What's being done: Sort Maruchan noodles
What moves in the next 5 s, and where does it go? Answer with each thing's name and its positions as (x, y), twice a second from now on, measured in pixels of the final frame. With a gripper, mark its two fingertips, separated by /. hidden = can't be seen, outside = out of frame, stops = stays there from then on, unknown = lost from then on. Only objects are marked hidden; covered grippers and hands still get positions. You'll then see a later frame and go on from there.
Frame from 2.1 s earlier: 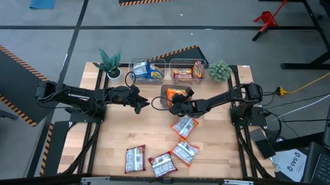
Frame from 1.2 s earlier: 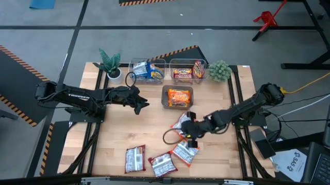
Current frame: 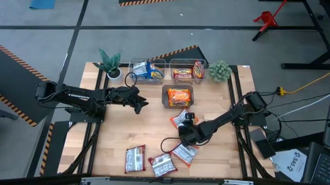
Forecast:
orange noodle packet: (184, 121) (178, 133) (173, 110) (169, 92) (169, 92) (170, 91) (168, 93) (167, 94) (167, 94) (167, 92) (167, 90)
robot's right gripper: (183, 127)/(184, 124) (177, 133)/(177, 132) (168, 105)/(168, 105) (173, 90)/(173, 90) (171, 89)/(171, 89) (173, 88)/(173, 88) (170, 88)/(172, 88) (162, 98)/(163, 96) (167, 101)/(167, 101) stops

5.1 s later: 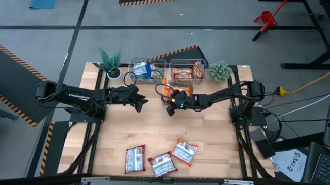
orange noodle packet: (185, 152) (185, 152) (185, 152) (185, 152) (185, 152) (185, 152) (184, 151) (186, 145) (189, 136) stops
robot's left gripper: (146, 97)/(149, 100) (146, 97)/(149, 100) (146, 98)/(149, 101) (146, 98)/(149, 101) (146, 98)/(149, 102) (147, 100)/(149, 103) (147, 100)/(149, 104) (146, 102)/(148, 106) (146, 102)/(148, 105) (147, 103)/(148, 107) (151, 110)/(152, 113)
robot's right gripper: (167, 103)/(167, 103) (164, 101)/(164, 101) (171, 101)/(171, 101) (168, 101)/(168, 101) (168, 102)/(168, 102) (181, 134)/(181, 134) (179, 165)/(181, 154) (181, 155)/(185, 146) (180, 141)/(185, 134) (200, 134)/(208, 131) (194, 145)/(203, 146)

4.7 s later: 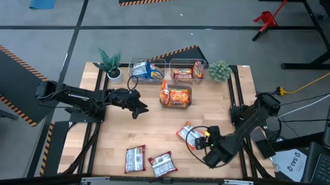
orange noodle packet: (190, 136) (189, 132) (186, 128) (180, 124) (176, 122) (173, 121) (171, 120) (170, 121) (170, 120) (175, 106) (180, 93)
robot's left gripper: (148, 107)/(149, 110) (153, 111)/(154, 114) (157, 114)/(157, 116) (158, 115)/(159, 118) (159, 114)/(160, 116) (158, 116)/(160, 118) (161, 119)/(162, 122) (162, 121)/(163, 123) (159, 123)/(159, 124) (159, 115)/(158, 116) (159, 111)/(159, 112)
robot's right gripper: (201, 140)/(211, 139) (193, 140)/(202, 141) (186, 131)/(194, 133) (183, 128)/(191, 129) (176, 124)/(184, 124) (171, 122)/(178, 122) (170, 121)/(177, 121) (170, 122)/(174, 122) (170, 123)/(172, 122) (180, 109)/(181, 108) (183, 93)/(185, 91)

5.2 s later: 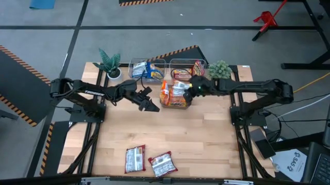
orange noodle packet: (181, 89) (180, 91) (179, 93) stops
dark red noodle packet: (135, 159) (135, 159) (135, 159) (135, 159) (135, 159) (135, 159) (135, 159) (135, 159) (138, 158) (142, 156) (152, 145)
robot's left gripper: (159, 110)/(159, 111) (160, 106)/(160, 107) (160, 106)/(160, 107) (160, 106)/(160, 107) (160, 106)/(160, 107) (160, 105)/(160, 105) (137, 126)/(136, 128) (120, 144)/(119, 149) (122, 156)/(125, 160) (135, 151)/(137, 154) (159, 124)/(162, 126)
robot's right gripper: (185, 91)/(186, 90) (182, 94)/(183, 93) (180, 94)/(184, 91) (178, 84)/(183, 80) (178, 90)/(180, 88) (177, 92)/(179, 90) (177, 93)/(178, 90) (174, 118)/(175, 114) (175, 128)/(176, 124) (175, 128)/(176, 125) (175, 124)/(177, 121)

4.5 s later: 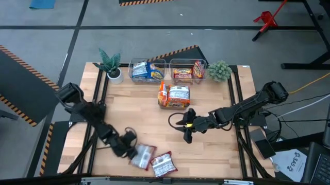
dark red noodle packet: (142, 156) (152, 145) (162, 133) (167, 127) (167, 127) (166, 128) (165, 128) (165, 129) (161, 118) (175, 78) (184, 66)
robot's left gripper: (135, 151)/(137, 154) (159, 124)/(162, 126) (160, 122)/(163, 125) (157, 124)/(160, 128) (155, 128)/(158, 132) (154, 127)/(157, 131) (155, 127)/(158, 131) (153, 129)/(156, 132) (147, 117)/(149, 120) (143, 109)/(145, 113) (141, 109)/(143, 113)
robot's right gripper: (175, 128)/(176, 125) (175, 124)/(177, 121) (180, 119)/(183, 116) (181, 116)/(184, 114) (173, 125)/(179, 121) (167, 126)/(175, 123) (164, 131)/(169, 129) (166, 132)/(167, 131) (162, 120)/(163, 120) (175, 77)/(176, 77) (182, 68)/(184, 68)

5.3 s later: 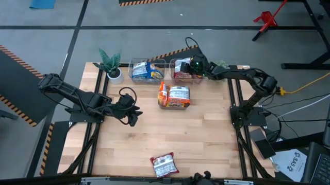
dark red noodle packet: (164, 165) (164, 165) (164, 165) (164, 165) (164, 165) (164, 165) (164, 165) (164, 160) (167, 151) (170, 147) (171, 145)
robot's left gripper: (140, 109)/(143, 113) (140, 109)/(143, 113) (140, 110)/(142, 113) (140, 108)/(142, 112) (143, 111)/(145, 115) (160, 144)/(160, 149) (165, 160)/(164, 166) (161, 149)/(161, 154) (162, 141)/(163, 146) (164, 139)/(165, 143) (166, 137)/(167, 141)
robot's right gripper: (181, 67)/(183, 68) (179, 67)/(183, 67) (184, 58)/(189, 56) (183, 71)/(188, 70) (181, 67)/(185, 66) (186, 79)/(190, 76) (187, 88)/(190, 84) (191, 99)/(195, 95) (189, 135)/(192, 131) (185, 141)/(189, 139) (178, 144)/(183, 142)

